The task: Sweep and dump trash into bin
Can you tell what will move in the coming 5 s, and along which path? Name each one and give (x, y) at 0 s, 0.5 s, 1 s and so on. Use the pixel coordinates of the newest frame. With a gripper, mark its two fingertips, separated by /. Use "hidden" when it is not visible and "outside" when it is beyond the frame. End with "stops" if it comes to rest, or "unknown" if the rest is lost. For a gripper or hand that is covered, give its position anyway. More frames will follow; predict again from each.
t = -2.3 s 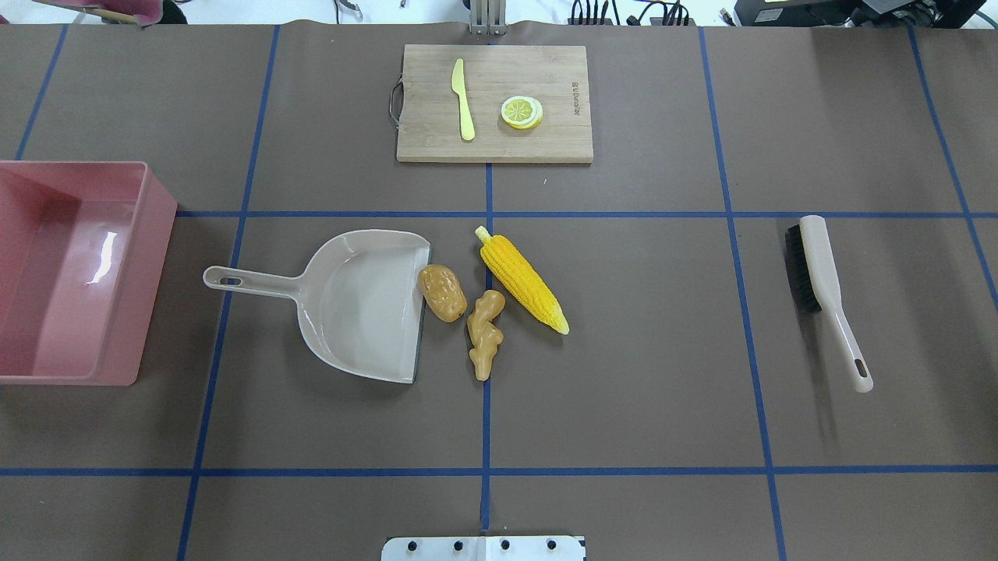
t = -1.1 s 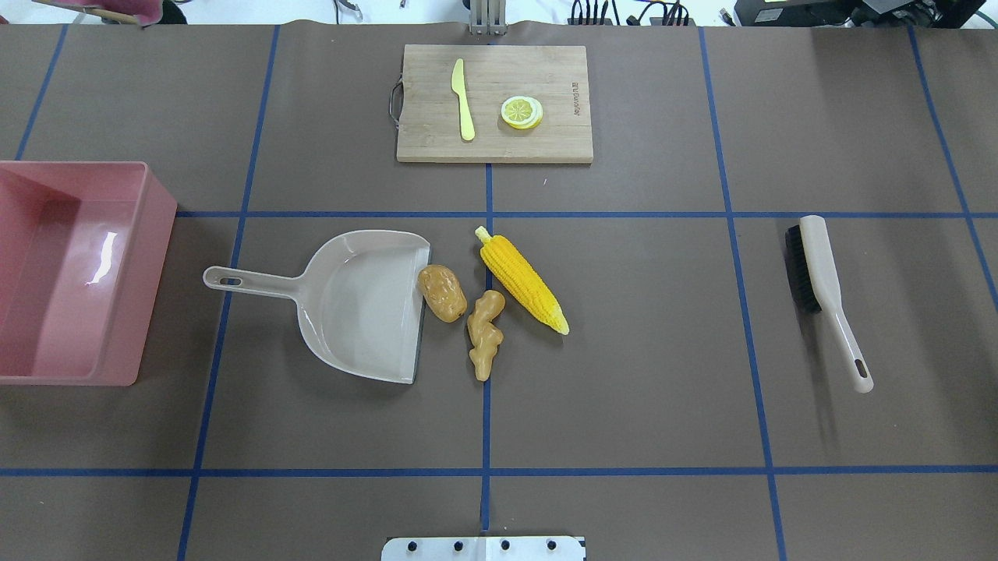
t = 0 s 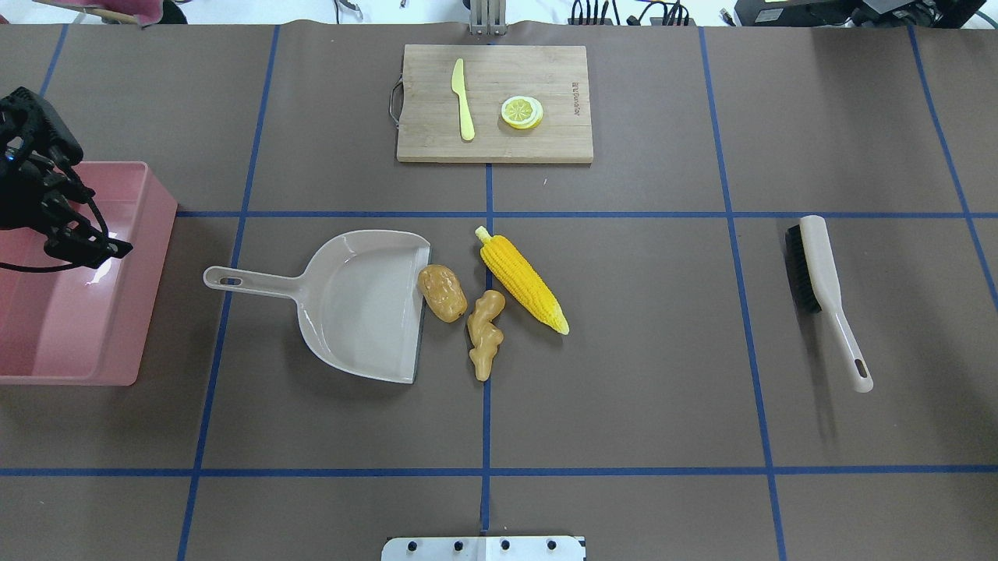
white brush with black bristles: (825, 291) (825, 291) (825, 291) (825, 291) (825, 291) (825, 291) (823, 291) (825, 272) (808, 263) (779, 264) (748, 266)
robot's left gripper: (88, 198)/(122, 249) (141, 222)/(149, 284) (241, 253)/(233, 315) (266, 252)/(253, 310) (268, 258)/(256, 315) (265, 261)/(253, 318) (257, 269)/(244, 326) (258, 277)/(243, 333) (253, 273)/(239, 329) stops
robot's right gripper: outside (890, 259)/(955, 258) (842, 302)/(901, 294) (826, 330)/(882, 324) (821, 352)/(873, 345) (824, 357)/(865, 352) (826, 356)/(855, 352) (826, 348)/(842, 346) (851, 306)/(868, 304) (823, 312)/(841, 307) (774, 333)/(793, 325)

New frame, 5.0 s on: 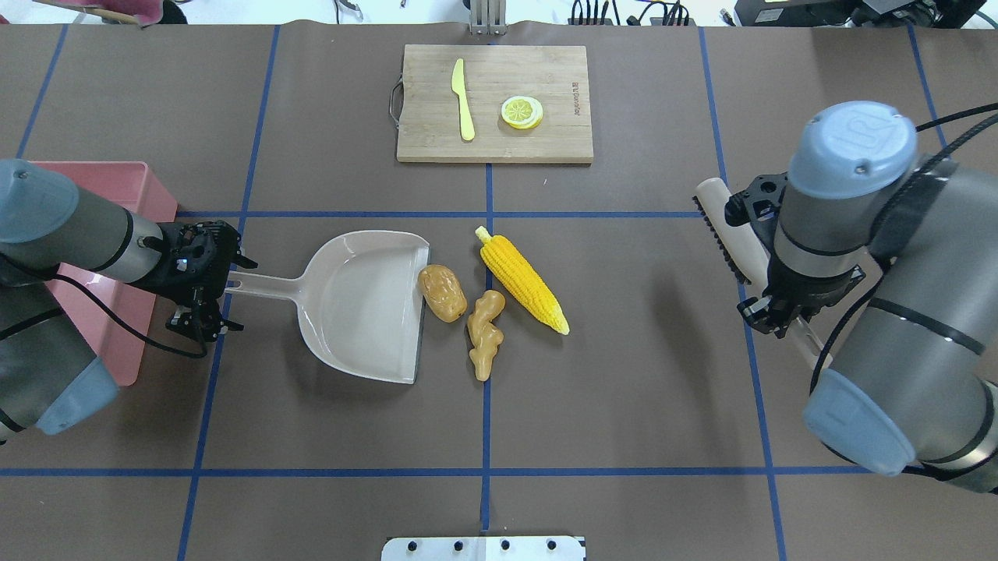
white brush with black bristles: (752, 265) (694, 281) (641, 301) (599, 318) (566, 322) (537, 318) (511, 314) (483, 315) (455, 312) (436, 304) (417, 295)
yellow corn cob: (522, 280) (522, 280) (522, 280) (521, 280) (514, 282) (497, 285) (474, 283) (448, 283) (428, 283) (420, 281) (412, 279)
brown potato: (443, 293) (443, 293) (443, 293) (443, 293) (442, 293) (440, 295) (432, 298) (410, 296) (386, 292) (380, 291) (373, 289)
tan ginger root: (485, 333) (485, 333) (485, 333) (485, 333) (485, 334) (482, 338) (466, 348) (445, 358) (429, 362) (423, 357) (418, 353)
robot's left gripper: (251, 269)/(238, 325) (250, 270)/(237, 326) (248, 266)/(235, 321) (242, 261)/(231, 317) (244, 263)/(235, 318) (243, 262)/(233, 317) (242, 258)/(234, 313) (241, 268)/(236, 305) (240, 286)/(240, 287) stops
robot's right gripper: (777, 332)/(795, 324) (726, 339)/(744, 331) (666, 361)/(684, 354) (622, 382)/(639, 376) (580, 385)/(597, 379) (547, 381)/(564, 376) (513, 380)/(530, 377) (478, 384)/(496, 382) (443, 380)/(461, 379) (408, 374)/(426, 376) (372, 368)/(391, 371)

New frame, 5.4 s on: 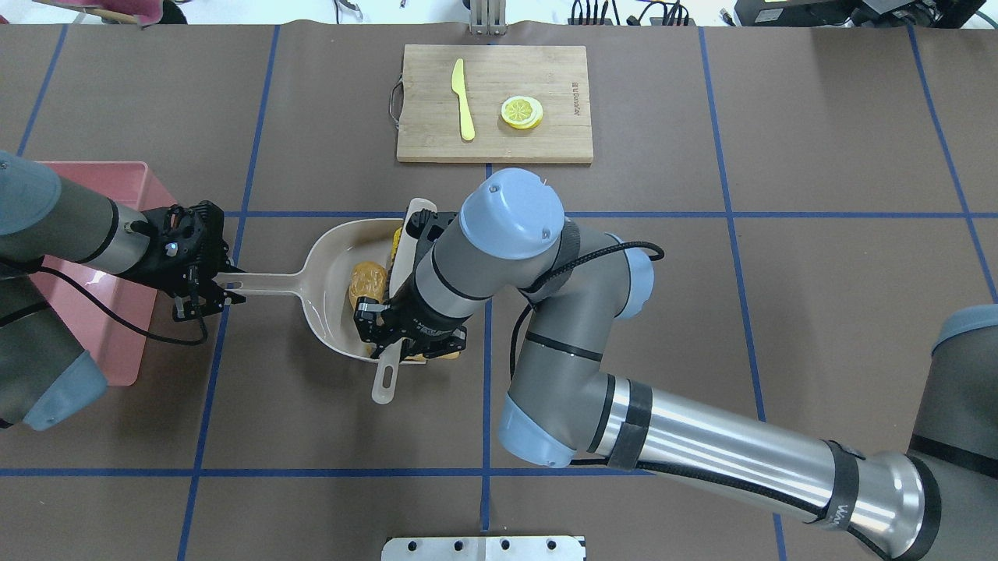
white dustpan: (349, 290) (349, 290) (349, 290) (349, 290) (349, 290) (351, 288) (351, 286) (367, 254) (297, 187) (105, 166) (22, 185)
white brush with black bristles: (402, 288) (467, 282) (490, 312) (466, 338) (431, 336) (415, 321) (408, 295) (486, 216) (617, 154) (748, 183) (827, 228)
yellow corn cob: (405, 277) (407, 278) (406, 279) (401, 279) (390, 280) (381, 275) (380, 271) (398, 233) (327, 158) (118, 131) (43, 153)
brown potato: (368, 288) (368, 290) (368, 290) (364, 289) (354, 287) (347, 282) (345, 279) (354, 249) (280, 186) (80, 172) hidden
tan ginger root: (413, 349) (413, 349) (413, 349) (403, 348) (380, 344) (370, 339) (367, 336) (383, 307) (321, 240) (124, 210) (42, 221)
robot's left gripper: (240, 288)/(240, 289) (242, 288)/(242, 290) (240, 289)/(240, 291) (241, 291)/(241, 293) (242, 291)/(242, 293) (243, 290)/(243, 292) (245, 288)/(245, 290) (258, 275)/(258, 277) (183, 221)/(183, 222) outside outside
robot's right gripper: (372, 354)/(391, 358) (451, 346)/(471, 349) (506, 389)/(526, 387) (477, 409)/(496, 406) (436, 406)/(454, 403) (401, 398)/(420, 396) (388, 373)/(408, 373) (446, 292)/(467, 295) (593, 229)/(612, 234) (734, 246)/(752, 249) (855, 338)/(873, 339)

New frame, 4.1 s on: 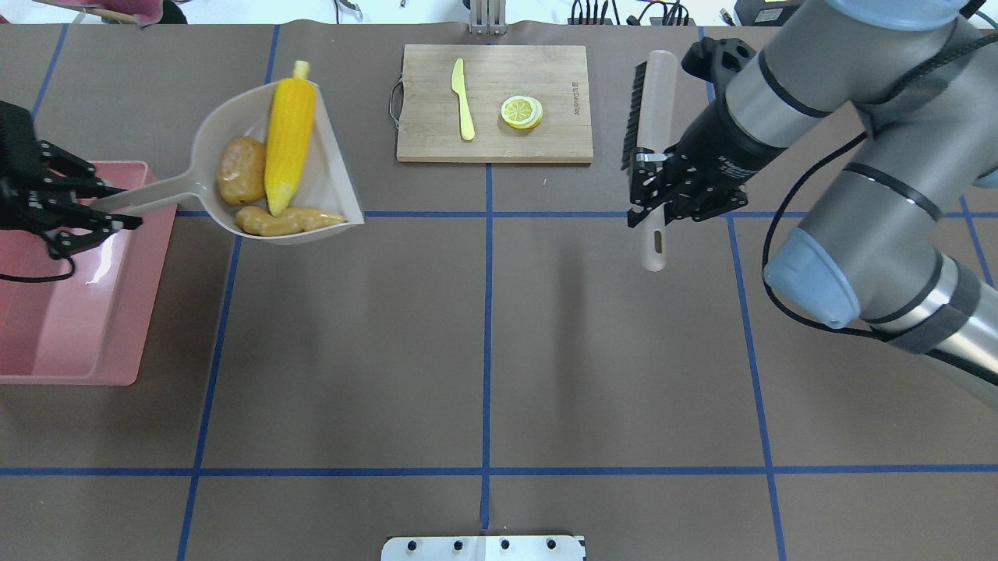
white dustpan: (262, 168) (56, 166) (20, 193) (10, 225) (0, 257) (0, 262) (29, 239) (167, 293) (312, 329) (375, 322) (392, 319)
white brush with black bristles: (652, 146) (778, 194) (839, 238) (889, 281) (939, 323) (940, 328) (932, 330) stops
yellow corn cob: (290, 139) (64, 129) (46, 163) (62, 204) (80, 245) (125, 249) hidden (129, 249) stops
brown potato: (242, 170) (29, 173) hidden hidden hidden (92, 217) hidden (95, 220) stops
tan ginger root: (287, 221) (73, 206) (41, 227) (38, 253) (37, 280) (90, 313) stops
robot's left gripper: (135, 211)/(135, 213) outside outside outside outside outside outside (0, 293)/outside (198, 309)/(198, 311) (276, 305)/(276, 307) (288, 305)/(287, 311)
robot's right gripper: (627, 225)/(645, 230) (764, 265)/(782, 268) (884, 357)/(902, 357) (952, 393)/(970, 391) (957, 396)/(975, 395) (960, 399)/(977, 397) (951, 395)/(968, 394) (944, 396)/(963, 395) (927, 390)/(982, 387) (938, 315)/(996, 315) outside

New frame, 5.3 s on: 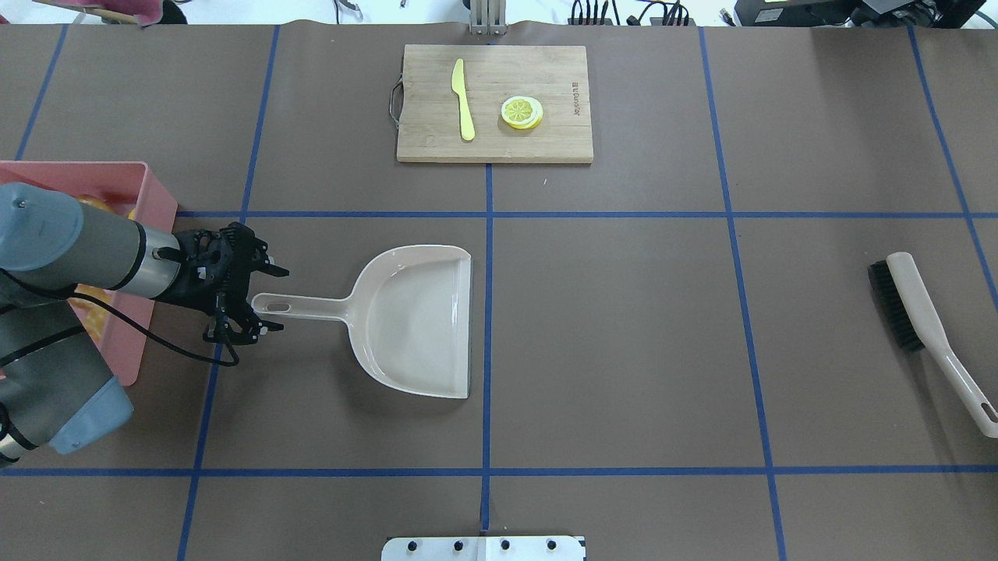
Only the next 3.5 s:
robot's left gripper: (283, 278)/(279, 320) (186, 206)/(195, 269) outside outside outside outside outside outside

